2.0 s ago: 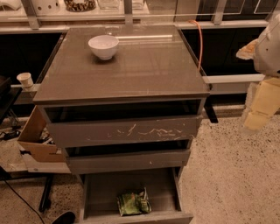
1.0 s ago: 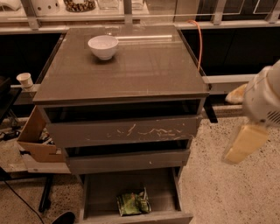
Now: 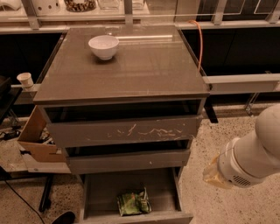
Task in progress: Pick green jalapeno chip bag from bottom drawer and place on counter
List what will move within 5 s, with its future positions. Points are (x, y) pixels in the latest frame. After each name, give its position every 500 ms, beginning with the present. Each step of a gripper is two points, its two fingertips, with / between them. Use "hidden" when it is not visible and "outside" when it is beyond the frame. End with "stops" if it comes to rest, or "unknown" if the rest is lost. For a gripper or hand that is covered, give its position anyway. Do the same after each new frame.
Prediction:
robot gripper: (204, 179)/(210, 164) (197, 187)/(201, 174) (188, 192)/(190, 180) (182, 194)/(184, 183) (177, 194)/(179, 185) (169, 193)/(170, 187) (160, 193)/(161, 188) (158, 197)/(159, 192) (154, 199)/(155, 194) (150, 202)/(151, 197) (145, 203)/(146, 198)

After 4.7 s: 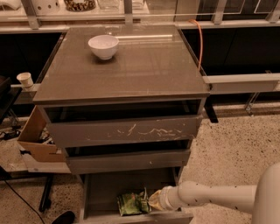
robot gripper: (149, 203)/(150, 198) (143, 203)/(144, 198) (139, 202)/(140, 197) (136, 202)/(137, 196) (135, 203)/(136, 194) (135, 204)/(137, 192) (134, 205)/(136, 191) (133, 207)/(136, 191) (132, 213)/(135, 191) (132, 207)/(134, 195) (132, 205)/(134, 197)

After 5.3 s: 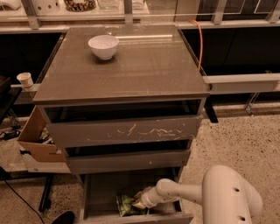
green jalapeno chip bag: (132, 205) (135, 203) (138, 195) (140, 188) (139, 186) (136, 181) (133, 169) (134, 160) (135, 154) (141, 123) (147, 86)
robot gripper: (133, 204)/(134, 198) (135, 201)/(137, 194) (138, 193)/(140, 186) (140, 186)/(142, 179) (139, 184)/(141, 177) (137, 178)/(138, 171) (134, 166)/(134, 158) (135, 157)/(135, 148) (136, 151)/(136, 142) (142, 118)/(142, 109) (147, 80)/(147, 70)

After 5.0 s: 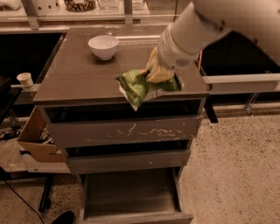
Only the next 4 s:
green jalapeno chip bag: (147, 86) (146, 79) (143, 70) (136, 68) (129, 70) (128, 74) (127, 76) stops
robot gripper: (147, 80)/(147, 70) (146, 73)/(146, 62) (143, 64)/(143, 55) (136, 62)/(135, 53) (130, 65)/(130, 56) (128, 69)/(129, 61) (128, 72)/(129, 63) (128, 74)/(129, 63) (127, 79)/(129, 60)

